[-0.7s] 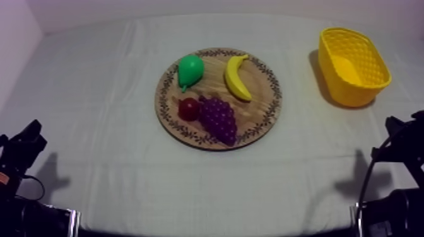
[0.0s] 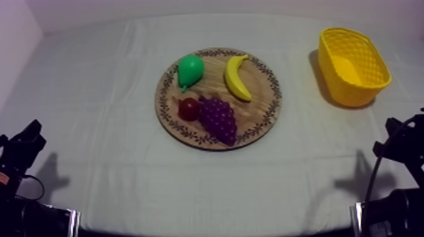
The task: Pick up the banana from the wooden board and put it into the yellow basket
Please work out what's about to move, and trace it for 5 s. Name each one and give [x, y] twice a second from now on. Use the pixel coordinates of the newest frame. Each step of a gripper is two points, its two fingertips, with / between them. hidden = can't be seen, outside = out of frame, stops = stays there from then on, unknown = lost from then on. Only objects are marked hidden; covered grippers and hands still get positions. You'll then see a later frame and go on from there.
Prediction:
robot's right gripper: [389, 122]/[389, 122] [388, 121]/[389, 121] [387, 90]/[387, 90] [355, 54]/[355, 54] [312, 41]/[313, 41] [273, 40]/[273, 40] [243, 64]/[250, 63] [230, 72]/[254, 65] [233, 62]/[260, 57] [227, 67]/[253, 63] [223, 72]/[247, 71]

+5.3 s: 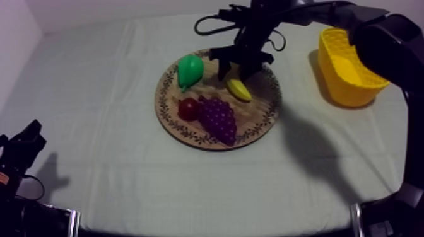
yellow toy banana: [236, 78] [237, 76] [258, 40] [346, 18] [372, 56] [372, 58] [362, 62] [351, 69] stops
robot's right gripper: [218, 79]/[241, 78] [223, 78]/[236, 78] [242, 41]/[255, 42] [332, 12]/[343, 17] [367, 55]/[377, 60] [358, 54]/[369, 58] [359, 46]/[368, 50] [382, 38]/[382, 38] [376, 85]/[377, 85] [382, 124]/[382, 124] [388, 120]/[389, 120]

